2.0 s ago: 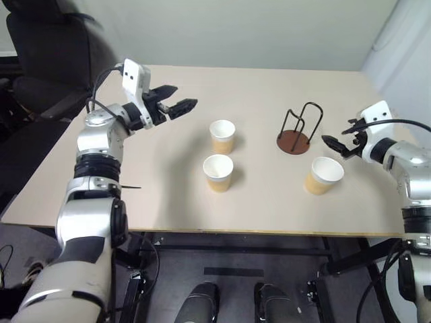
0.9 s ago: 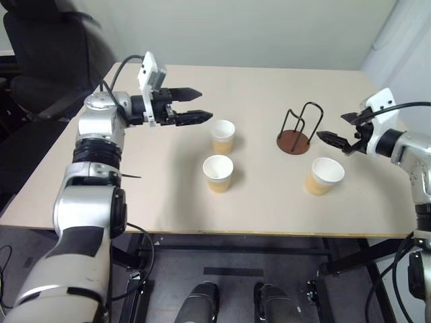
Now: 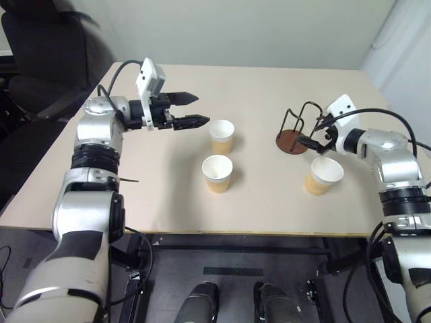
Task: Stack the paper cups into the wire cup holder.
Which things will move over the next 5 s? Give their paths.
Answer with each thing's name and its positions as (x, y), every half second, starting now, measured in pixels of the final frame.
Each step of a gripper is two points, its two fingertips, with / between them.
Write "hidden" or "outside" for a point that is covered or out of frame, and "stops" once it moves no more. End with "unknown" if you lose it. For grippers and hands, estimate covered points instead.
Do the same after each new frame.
wire cup holder with brown base: (298, 130) (298, 130) (298, 130) (294, 131) (267, 151) (265, 154) (264, 155) (266, 154) stops
left gripper: (199, 98)/(210, 119) (198, 96)/(209, 118) (197, 94)/(208, 116) (196, 100)/(207, 121) (197, 104)/(205, 127) (196, 106)/(204, 128) (195, 106)/(203, 128) (197, 109)/(204, 131) (199, 111)/(206, 134) (189, 102)/(196, 128) (200, 117)/(203, 143)
right gripper: (317, 120)/(295, 138) (308, 122)/(292, 135) (301, 126)/(290, 135) (294, 131)/(290, 134) (268, 152)/(265, 156) (268, 154)/(264, 162) (269, 154)/(265, 167) (278, 143)/(271, 159) (292, 129)/(285, 144) (303, 116)/(295, 132) (308, 115)/(300, 131)

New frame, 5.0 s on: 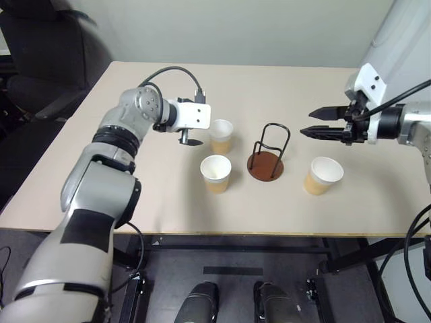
white and tan paper cup: (222, 137) (222, 137) (221, 135) (209, 130) (236, 100) (267, 96) (271, 115) (272, 136) (273, 157) stops
left gripper: (200, 117)/(203, 143) (209, 122)/(210, 148) (215, 131)/(213, 141) (208, 127)/(205, 137) (236, 95)/(230, 108) (268, 91)/(260, 105) (275, 104)/(264, 119) (279, 116)/(265, 134) (284, 129)/(267, 148) (258, 112)/(247, 138) (223, 96)/(226, 123)
right gripper: (308, 115)/(300, 131) (310, 114)/(301, 131) (311, 116)/(302, 132) (317, 127)/(311, 144) (321, 131)/(317, 148) (330, 129)/(326, 146) (330, 131)/(326, 148) (330, 134)/(326, 151) (330, 137)/(325, 154) (330, 146)/(326, 164) (331, 158)/(327, 177)

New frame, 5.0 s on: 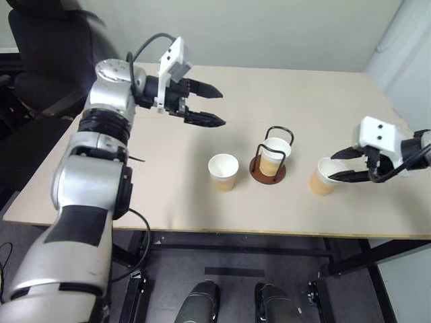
wire cup holder with brown base: (271, 157) (267, 156) (267, 156) (267, 156) (267, 156) (260, 159) (256, 161) stops
white and tan paper cup: (273, 157) (271, 156) (270, 156) (270, 156) (270, 156) (264, 159) (259, 161) stops
white and tan paper cup: (328, 176) (325, 175) (321, 157) (314, 128) (296, 116) (286, 124) (277, 121) (273, 127) (269, 133) (268, 138) (266, 147)
left gripper: (223, 96)/(226, 123) (219, 105)/(218, 133) (214, 113)/(212, 141) (210, 116)/(208, 144) stops
right gripper: (331, 158)/(327, 177) (324, 168)/(325, 187) (321, 156)/(322, 172) (317, 132)/(315, 144) (300, 122)/(296, 132) (293, 131)/(289, 141) (286, 128)/(282, 138) (282, 134)/(279, 144) (279, 140)/(276, 150) (277, 145)/(274, 155) (271, 145)/(271, 161)

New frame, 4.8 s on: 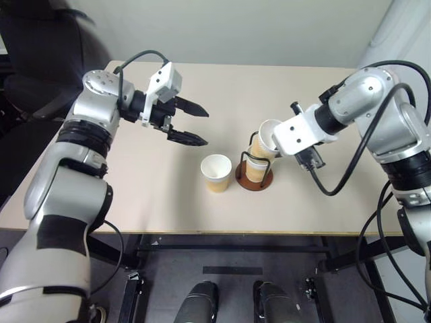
white and tan paper cup: (268, 141) (262, 156) (263, 160) (263, 160) (263, 160) (264, 160) (265, 159) (266, 159) stops
white and tan paper cup: (218, 173) (218, 173) (218, 173) (218, 173) (218, 173) (219, 173) (221, 172) (219, 169) (214, 159) (231, 148) (248, 137)
left gripper: (209, 116)/(208, 143) (210, 116)/(209, 144) (213, 115)/(213, 142) (218, 125)/(212, 155) (226, 132)/(216, 160) (232, 136)/(222, 162) (236, 144)/(228, 167) (233, 154)/(227, 167) (226, 150)/(223, 155) (244, 139)/(241, 144) (261, 128)/(259, 132)
right gripper: (275, 147)/(273, 157) (263, 142)/(269, 167) (255, 129)/(262, 161) (279, 118)/(280, 152) (296, 119)/(295, 151) (301, 123)/(300, 155) (301, 128)/(300, 160) (305, 134)/(302, 163) (320, 138)/(315, 162) (326, 139)/(322, 164) (333, 141)/(329, 165)

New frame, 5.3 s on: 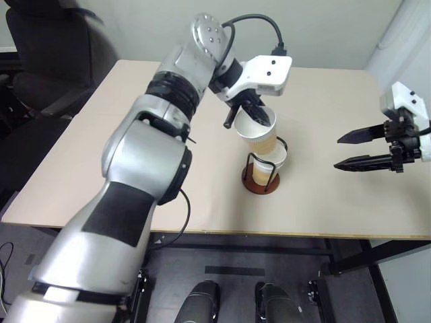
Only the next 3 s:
white and tan paper cup: (258, 131) (262, 136) (266, 142) (266, 145) (267, 146) (268, 149) (271, 158)
left gripper: (272, 121)/(270, 126) (275, 126)/(273, 131) (279, 131)/(277, 136) (274, 119)/(272, 135) (272, 102)/(269, 133) (286, 109)/(282, 140) (288, 106)/(284, 137)
right gripper: (337, 141)/(333, 166) (338, 143)/(335, 168) (340, 146)/(336, 170) (342, 146)/(338, 170) (345, 145)/(341, 169) (345, 146)/(340, 171) (343, 150)/(339, 174)

